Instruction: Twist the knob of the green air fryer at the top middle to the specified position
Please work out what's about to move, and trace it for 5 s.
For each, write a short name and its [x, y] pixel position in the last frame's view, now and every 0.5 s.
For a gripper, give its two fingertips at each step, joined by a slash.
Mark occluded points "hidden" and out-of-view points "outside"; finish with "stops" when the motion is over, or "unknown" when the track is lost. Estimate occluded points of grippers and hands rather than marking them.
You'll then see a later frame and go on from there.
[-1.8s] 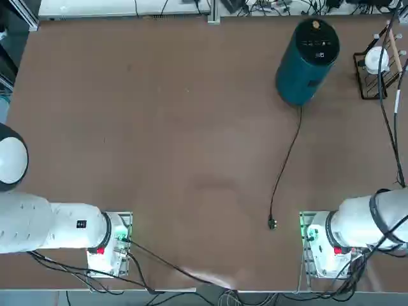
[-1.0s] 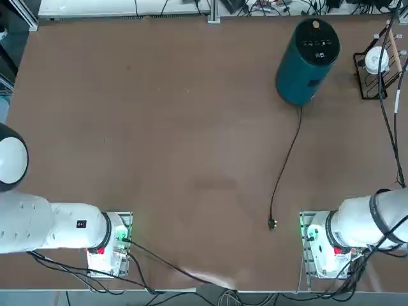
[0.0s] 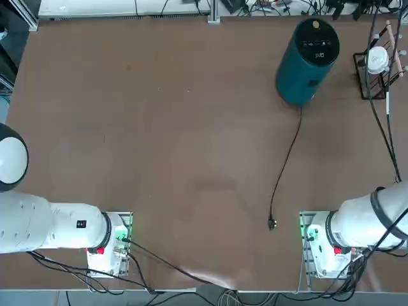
right gripper: [335, 19]/[356, 20] [317, 25]/[335, 24] [315, 25]/[331, 25] [313, 24]/[326, 27] [311, 22]/[323, 27] [310, 22]/[322, 26] [311, 22]/[321, 26] [311, 22]/[321, 25] [313, 23]/[320, 26] stops

